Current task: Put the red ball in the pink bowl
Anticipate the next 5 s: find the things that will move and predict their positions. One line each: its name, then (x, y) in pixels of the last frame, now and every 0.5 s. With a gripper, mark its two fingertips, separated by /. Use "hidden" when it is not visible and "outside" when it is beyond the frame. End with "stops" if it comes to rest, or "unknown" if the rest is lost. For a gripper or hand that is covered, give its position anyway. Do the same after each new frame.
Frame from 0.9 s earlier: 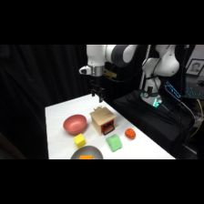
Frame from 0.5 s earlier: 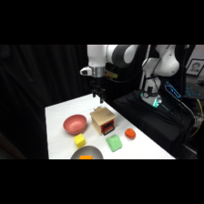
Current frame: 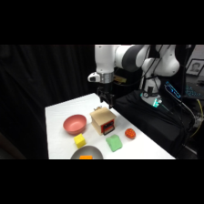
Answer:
red bumpy ball: (130, 134) (130, 134) (130, 134) (130, 134) (130, 134) (130, 134) (130, 134) (131, 134) (130, 134) (131, 131) (130, 124)
gripper: (101, 102)/(109, 108) (114, 109)/(124, 116) (121, 113)/(133, 121) (125, 118)/(137, 125) (126, 122)/(138, 130) (126, 125)/(138, 133) (126, 129)/(138, 137) (127, 133)/(134, 139) (129, 136)/(131, 137) (130, 132)/(132, 133) (129, 126)/(131, 127)

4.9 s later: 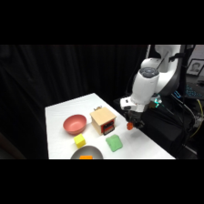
red bumpy ball: (130, 125) (127, 117) (114, 112) (101, 108) (87, 105) (76, 105) (72, 109) (72, 112) (73, 116) (75, 121) (76, 125)
gripper: (130, 127)/(131, 128) (127, 119)/(128, 120) (117, 115)/(119, 116) (101, 110)/(102, 111) (85, 108)/(86, 109) (76, 107)/(76, 108) (73, 111)/(73, 112) (73, 114)/(73, 115) (74, 117)/(74, 118) (75, 119)/(75, 122) (73, 116)/(74, 124)

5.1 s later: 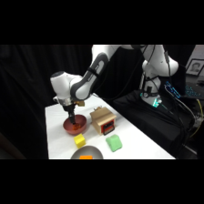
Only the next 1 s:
gripper: (73, 115)/(74, 123) (71, 110)/(72, 118) (71, 101)/(72, 108)

